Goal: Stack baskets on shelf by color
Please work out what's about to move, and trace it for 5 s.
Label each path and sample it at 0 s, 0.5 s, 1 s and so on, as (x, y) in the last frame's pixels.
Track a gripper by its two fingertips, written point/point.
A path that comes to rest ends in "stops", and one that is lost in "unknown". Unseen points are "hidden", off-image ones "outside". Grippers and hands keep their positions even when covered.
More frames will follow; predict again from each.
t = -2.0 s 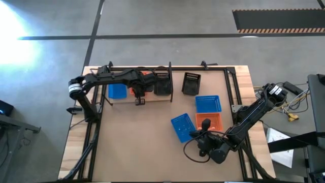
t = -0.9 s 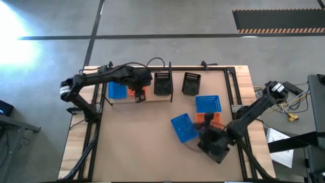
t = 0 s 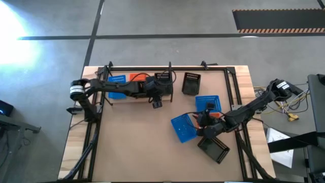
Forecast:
robot's left gripper: (161, 89)/(162, 94) (161, 92)/(161, 93) (159, 93)/(159, 93) (158, 93)/(158, 94) (157, 93)/(157, 94) (158, 90)/(159, 95) (178, 125)/(178, 130) (191, 137)/(190, 143) (186, 135)/(186, 140) (186, 137)/(186, 138) (186, 133)/(187, 136)
robot's right gripper: (192, 116)/(192, 115) (192, 116)/(192, 115) (192, 116)/(192, 115) (192, 116)/(192, 115) (192, 116)/(192, 115) (192, 116)/(192, 115) (193, 123)/(193, 122) (201, 122)/(201, 120) (202, 124)/(202, 123) stops

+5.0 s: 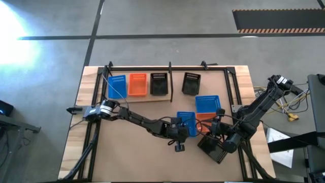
blue plastic basket: (186, 124) (183, 126) (151, 119) (122, 92) (115, 82) (118, 83) (119, 85) (119, 86) (118, 86) stops
robot's left gripper: (186, 133)/(187, 136) (184, 136)/(184, 136) (152, 131)/(152, 131) (125, 103)/(125, 103) (119, 92)/(119, 92) (121, 94)/(121, 94) (121, 92)/(121, 93) (125, 92)/(126, 97) (128, 94)/(129, 97) (129, 94)/(129, 94) (125, 86)/(127, 90)

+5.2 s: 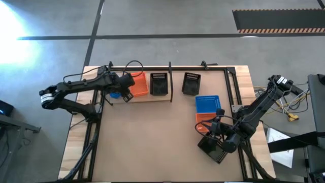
robot's left gripper: (123, 85)/(126, 89) (126, 90)/(127, 92) (126, 96)/(126, 96) (124, 96)/(124, 97) (124, 96)/(124, 97) (125, 96)/(124, 99) (126, 97)/(126, 98) (127, 96)/(127, 98) (127, 96)/(127, 97) (124, 89)/(124, 94) (157, 77)/(158, 80)

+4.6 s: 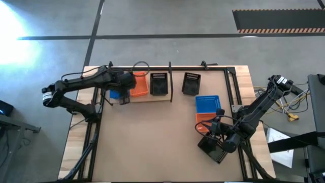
robot's left gripper: (126, 87)/(127, 92) (159, 77)/(160, 79) (156, 77)/(156, 77) (151, 78)/(151, 78) (150, 76)/(150, 76) (142, 86)/(142, 86) (140, 91)/(140, 91) (136, 88)/(136, 88) (124, 84)/(125, 84) (127, 81)/(127, 82) (128, 82)/(128, 82)

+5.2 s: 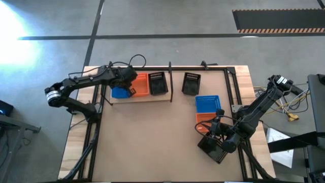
black plastic basket: (191, 84) (191, 84) (191, 84) (192, 84) (192, 84) (192, 84) (192, 84) (189, 84) (181, 89) (172, 102) (162, 116)
robot's left gripper: (128, 82)/(128, 82) (126, 78)/(126, 78) (148, 99)/(148, 99) (161, 121)/(161, 121) (161, 120)/(161, 120) (161, 120)/(161, 120) (161, 120)/(161, 120) (162, 124)/(162, 124) (159, 130)/(159, 130) (148, 131)/(148, 131) (151, 137)/(151, 137)
robot's right gripper: (201, 125)/(201, 123) (201, 124)/(201, 123) (195, 108)/(195, 107) (190, 90)/(191, 87) (185, 91)/(185, 88) (185, 90)/(186, 86) (187, 94)/(187, 91) (189, 89)/(189, 89) (185, 120)/(185, 120) (167, 141)/(167, 141) (159, 134)/(159, 132)

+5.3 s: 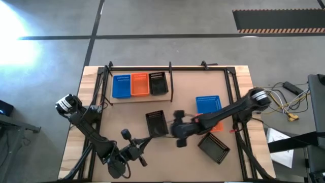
black plastic basket: (157, 124) (157, 124) (158, 124) (158, 126) (160, 112) (157, 80) (158, 83) stops
robot's left gripper: (151, 137)/(151, 137) (163, 136)/(163, 138) (161, 133)/(163, 140) (165, 137)/(165, 137) (165, 122)/(165, 123) (163, 88)/(163, 88) (163, 91)/(163, 91) (162, 91)/(163, 93) (163, 92)/(164, 97) (160, 90)/(161, 95) (157, 90)/(158, 95)
robot's right gripper: (168, 131)/(168, 126) (188, 126)/(188, 122) stops

